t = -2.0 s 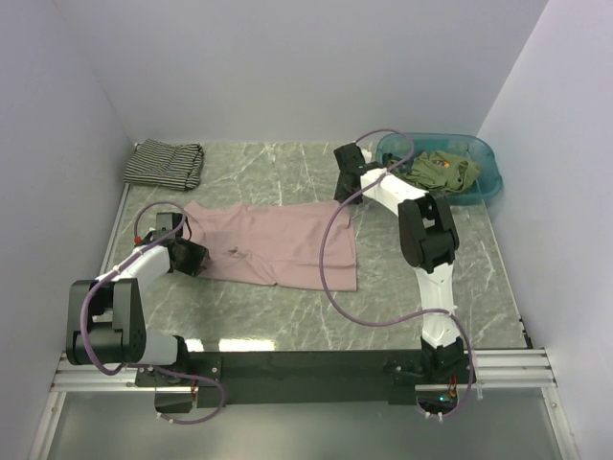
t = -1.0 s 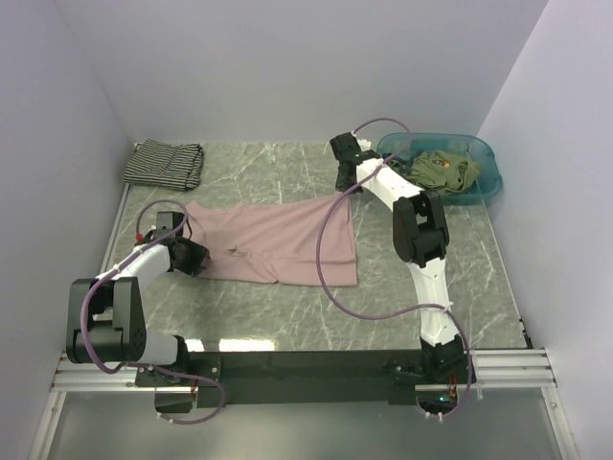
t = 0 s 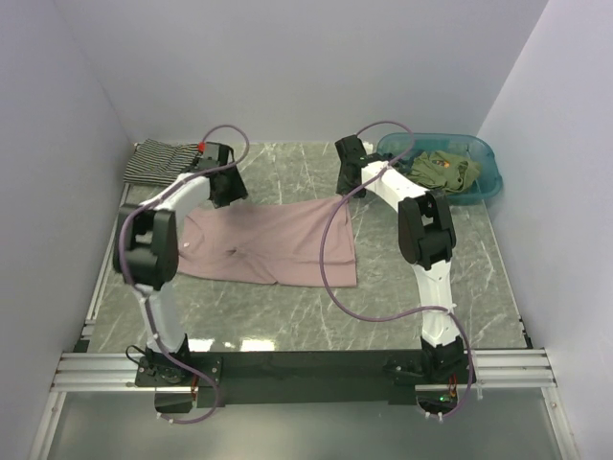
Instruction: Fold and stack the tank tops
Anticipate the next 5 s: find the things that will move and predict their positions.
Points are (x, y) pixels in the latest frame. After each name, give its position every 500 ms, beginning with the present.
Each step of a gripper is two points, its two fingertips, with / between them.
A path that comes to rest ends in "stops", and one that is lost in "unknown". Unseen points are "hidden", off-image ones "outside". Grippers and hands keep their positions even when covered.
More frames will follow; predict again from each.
robot's left gripper: (230, 203)/(244, 197) (234, 200)/(248, 197) (237, 208)/(248, 205) (243, 206)/(243, 206) (244, 201)/(244, 201) (241, 192)/(241, 192) (238, 211)/(238, 211) (235, 228)/(238, 225) (217, 221)/(223, 214) (202, 213)/(207, 207) (188, 216)/(190, 213)
robot's right gripper: (344, 194)/(354, 196) (344, 193)/(354, 194) (343, 193)/(354, 195) (341, 201)/(349, 203) (347, 202)/(347, 202) (353, 192)/(353, 192) (351, 224)/(351, 224) (349, 242)/(351, 243) (349, 235)/(355, 237) (335, 236)/(342, 238) (337, 236)/(343, 238)

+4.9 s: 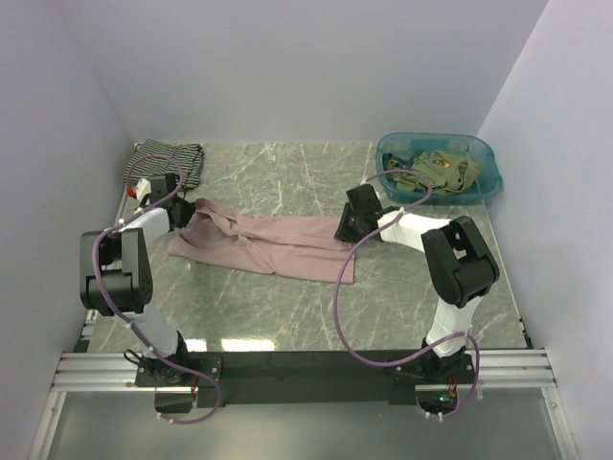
robot's left gripper: (191, 215)/(193, 211) (188, 217)/(194, 207) (202, 191)/(210, 179) (209, 208)/(215, 199) (210, 205)/(210, 205) (201, 195)/(201, 195) (196, 214)/(201, 205) (196, 203)/(204, 192) (235, 206)/(242, 200) (251, 227)/(257, 222) (250, 230)/(255, 226)
robot's right gripper: (337, 236)/(343, 239) (342, 235)/(348, 237) (347, 236)/(353, 238) (347, 236)/(353, 238) (348, 236)/(353, 238) (350, 235)/(355, 237) stops

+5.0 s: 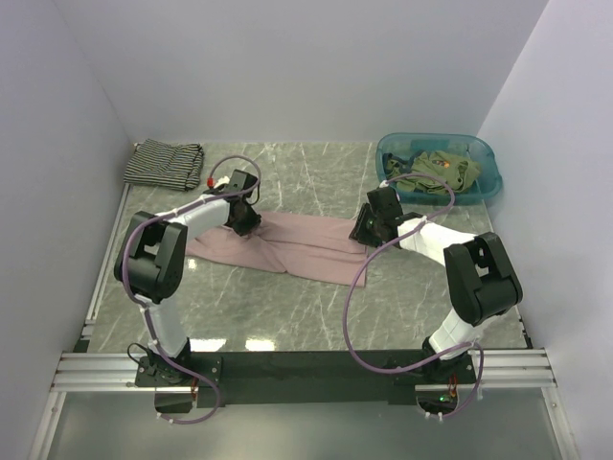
robot's left gripper: (250, 231)/(255, 227) (253, 228)/(253, 228) (246, 220)/(249, 218) (249, 223)/(254, 220) (254, 219)/(254, 219) (252, 215)/(252, 215) (249, 222)/(249, 222) (250, 229)/(250, 229) (251, 224)/(251, 224) (248, 222)/(248, 222) (244, 218)/(244, 218)
robot's right gripper: (351, 237)/(358, 240) (351, 237)/(358, 240) (351, 237)/(358, 240) (351, 237)/(358, 240) (351, 237)/(358, 240) (352, 237)/(359, 240) (354, 237)/(361, 240) (360, 239)/(368, 242) (361, 245)/(366, 246) (363, 244)/(363, 244) (366, 240)/(366, 240)

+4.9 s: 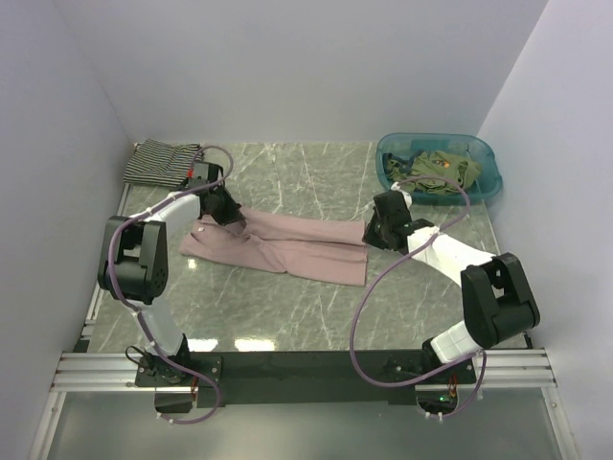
pink tank top: (275, 245) (275, 245) (275, 245) (275, 245) (276, 246) (278, 241) (279, 242) (277, 232) stops
robot's left gripper: (244, 217)/(244, 217) (244, 229)/(244, 229) (239, 231)/(245, 226) (220, 218)/(227, 210) (221, 256)/(227, 247) (220, 245)/(225, 237) (220, 215)/(228, 211) (243, 184)/(257, 183) (236, 154)/(250, 148) (269, 259)/(275, 254) (280, 270)/(281, 269)
robot's right gripper: (366, 239)/(366, 239) (365, 254)/(365, 254) (363, 255)/(369, 257) (357, 216)/(366, 219) (358, 225)/(371, 225) (362, 228)/(363, 228) (352, 263)/(354, 263) (315, 292)/(319, 292) (318, 225)/(329, 227) (279, 202)/(287, 203) (253, 192)/(260, 194)

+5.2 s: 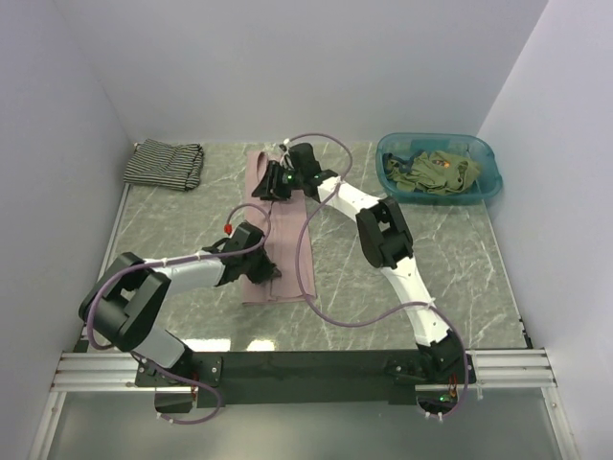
pink tank top: (278, 231) (281, 231) (281, 236) (281, 238) (281, 238) (281, 238) (281, 238) (280, 244) (277, 256) (276, 252) (275, 236)
robot's left gripper: (279, 273)/(279, 273) (283, 278)/(283, 278) (283, 285)/(285, 284) (264, 245)/(278, 237) (233, 307)/(253, 296) (244, 312)/(258, 302) (253, 309)/(257, 306) (255, 309)/(255, 309) (254, 344)/(254, 344) (255, 286)/(255, 286) (249, 242)/(249, 242)
robot's right gripper: (252, 196)/(259, 199) (262, 199)/(269, 202) (259, 192)/(267, 196) (290, 165)/(301, 168) (330, 295)/(342, 296) (314, 303)/(327, 304) (308, 305)/(319, 305) (313, 307)/(313, 307) (315, 328)/(315, 328) (313, 292)/(313, 292) (303, 235)/(303, 235)

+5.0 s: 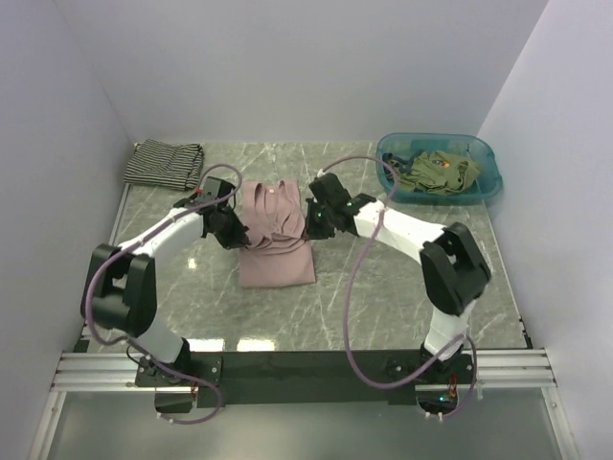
robot's left gripper: (249, 243)/(249, 243) (246, 221)/(259, 210) (261, 229)/(262, 228) (269, 264)/(273, 260) (266, 259)/(277, 250) (236, 255)/(250, 245) (232, 287)/(248, 276) (238, 276)/(247, 268) (241, 276)/(245, 272) (236, 286)/(250, 273) (246, 277)/(249, 274)
robot's right gripper: (303, 237)/(303, 237) (298, 223)/(310, 225) (285, 222)/(291, 222) (278, 224)/(283, 225) (283, 210)/(292, 212) (314, 245)/(326, 248) (305, 278)/(317, 281) (302, 275)/(311, 279) (308, 272)/(311, 273) stops

